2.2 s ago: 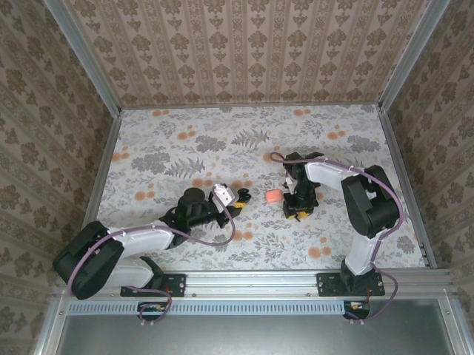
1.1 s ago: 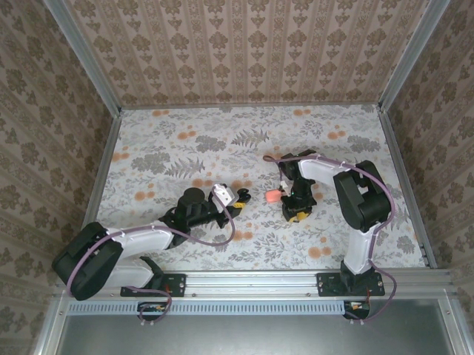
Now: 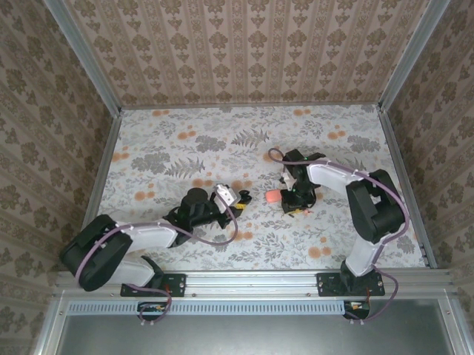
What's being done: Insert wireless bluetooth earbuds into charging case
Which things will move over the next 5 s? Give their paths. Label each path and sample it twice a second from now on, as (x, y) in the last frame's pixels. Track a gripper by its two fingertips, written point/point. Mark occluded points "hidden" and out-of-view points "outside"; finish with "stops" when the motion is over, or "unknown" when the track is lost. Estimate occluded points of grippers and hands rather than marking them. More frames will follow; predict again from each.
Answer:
black round charging case: (244, 197) (252, 194) (255, 190) (258, 187) (258, 187) (258, 183) stops
black earbud: (291, 215) hidden hidden (263, 184) stops
robot's left gripper: (244, 201)/(246, 204) (252, 198)/(254, 202) (257, 193)/(259, 196) (258, 192)/(260, 195) (258, 191)/(260, 194) (259, 188)/(261, 191) stops
robot's right gripper: (288, 212)/(292, 212) (274, 195)/(278, 194) (269, 184)/(272, 183) (265, 179)/(267, 178) (260, 180)/(263, 179) (260, 180)/(262, 179) (260, 180)/(262, 179) (260, 182)/(263, 181) (260, 182)/(267, 179) (267, 181)/(277, 176) (269, 190)/(279, 183)

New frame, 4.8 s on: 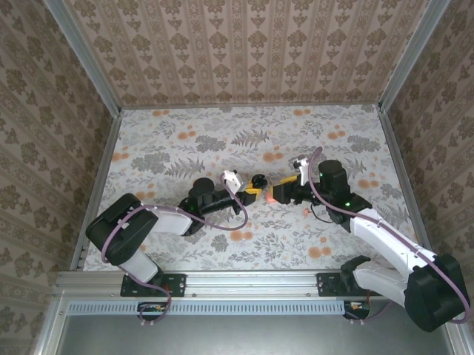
black round charging case: (259, 181) (259, 181) (259, 181) (259, 181) (258, 180) (258, 182) (261, 189) (263, 199) (265, 202) stops
black earbud: (261, 183) (261, 183) (261, 183) (261, 183) (260, 182) (261, 183) (263, 191) (265, 202) (265, 205) (266, 204) hidden
robot's left gripper: (260, 186)/(262, 189) (260, 186)/(262, 190) (260, 186)/(262, 190) (260, 186)/(262, 190) (259, 186)/(260, 189) (258, 186)/(260, 190) (261, 194)/(262, 198) (263, 204)/(264, 209) stops
robot's right gripper: (270, 187)/(281, 181) (266, 191)/(275, 184) (264, 188)/(273, 182) (264, 187)/(274, 182) (266, 184)/(276, 179) (268, 181)/(279, 176) (277, 186)/(289, 171) (275, 207)/(281, 185) (269, 214)/(269, 195) (266, 216)/(265, 200) (273, 215)/(274, 199)

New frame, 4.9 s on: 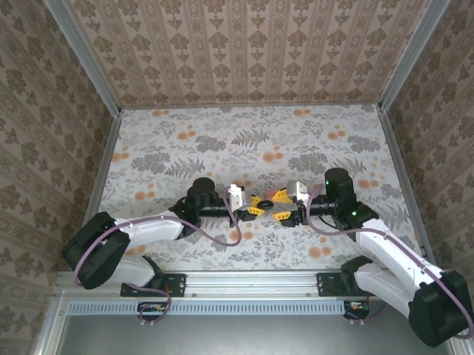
black round charging case: (264, 205) (264, 203) (263, 204) (260, 201) (253, 190) (246, 178) stops
robot's left gripper: (264, 206)/(265, 210) (263, 204)/(264, 209) (263, 205)/(263, 210) (253, 194)/(258, 212) (214, 180)/(232, 195) (187, 177)/(210, 185) (187, 181)/(210, 188) (189, 182)/(211, 190) (191, 183)/(213, 191) (198, 181)/(218, 189) (214, 184)/(233, 194)
robot's right gripper: (272, 215)/(272, 200) (269, 210)/(270, 196) (268, 206)/(268, 201) (267, 205)/(266, 201) (257, 186)/(257, 184) (249, 177)/(250, 175) (247, 178)/(248, 176) (246, 179)/(250, 176) (246, 180)/(253, 175) (251, 171)/(266, 165) (267, 188)/(287, 183)

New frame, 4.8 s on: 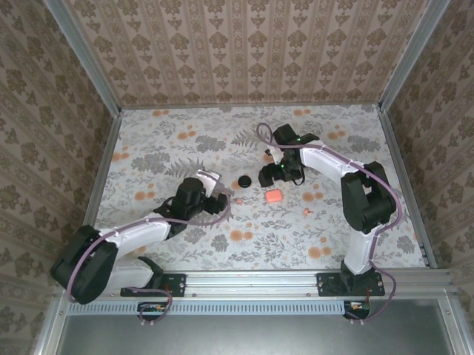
pink charging case: (274, 196) (274, 196) (274, 195) (273, 192) (263, 180) (257, 177) (255, 177) (252, 176) (248, 175) (250, 187) (253, 200)
robot's left gripper: (208, 183)/(227, 192) (213, 185)/(232, 195) (213, 185)/(231, 194) (215, 185)/(233, 194) (234, 189)/(245, 200) (245, 185)/(255, 198) (248, 178)/(258, 189) (253, 178)/(260, 186) (250, 176)/(253, 180) (253, 189)/(255, 194) (256, 201)/(256, 207)
robot's right gripper: (264, 183)/(283, 178) (265, 195)/(284, 190) (268, 199)/(285, 194) (269, 196)/(283, 192) (257, 179)/(267, 177) (254, 181)/(261, 179) (250, 183)/(256, 181) (248, 183)/(254, 181) (250, 185)/(259, 180) (264, 198)/(269, 180) (260, 207)/(259, 189)

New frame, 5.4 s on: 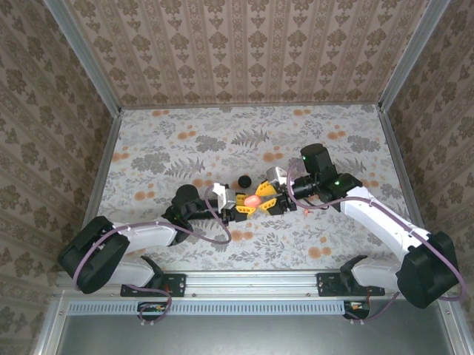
pink charging case: (253, 201) (252, 203) (256, 207) (254, 213) (254, 214) (257, 213) (259, 213) (258, 214) (257, 214) (257, 213) (257, 210)
robot's left gripper: (256, 204)/(257, 209) (256, 204)/(257, 211) (252, 197)/(256, 217) (251, 209)/(253, 224) (252, 213)/(252, 220) (254, 211)/(255, 216) (255, 209)/(256, 218) (255, 208)/(256, 221) (255, 209)/(256, 221) (255, 212)/(256, 218) (255, 209)/(256, 215)
robot's right gripper: (258, 207)/(256, 195) (257, 204)/(256, 199) (261, 209)/(260, 203) (259, 215)/(258, 210) (258, 217)/(256, 211) (266, 218)/(265, 205) (264, 215)/(264, 209) (263, 216)/(263, 211) (263, 216)/(262, 211) (262, 216)/(261, 209) (262, 212)/(262, 200)

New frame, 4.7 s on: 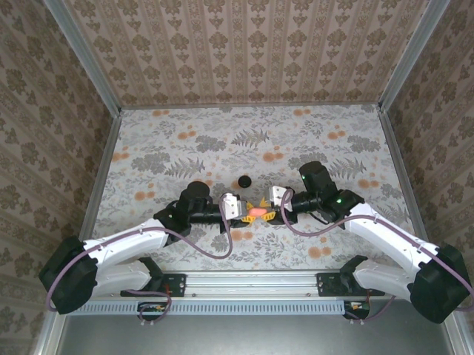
pink charging case: (257, 212) (257, 208) (253, 202) (223, 184) (206, 184) (200, 182) (198, 182) (198, 182) (201, 184) (219, 187) (237, 185)
robot's left gripper: (255, 212)/(256, 217) (254, 209)/(255, 214) (250, 205)/(251, 210) (222, 189)/(225, 191) (204, 187)/(208, 189) (198, 186)/(202, 188) (197, 187)/(201, 189) (197, 187)/(201, 189) (199, 190)/(203, 192) (217, 191)/(220, 194) (237, 189)/(240, 192)
robot's right gripper: (261, 216)/(261, 205) (264, 206)/(265, 193) (265, 200)/(268, 187) (260, 181)/(267, 173) (239, 190)/(249, 184) (234, 196)/(245, 191) (234, 201)/(243, 197) (237, 200)/(243, 197) (242, 201)/(246, 199) (252, 187)/(256, 185) (252, 179)/(256, 177)

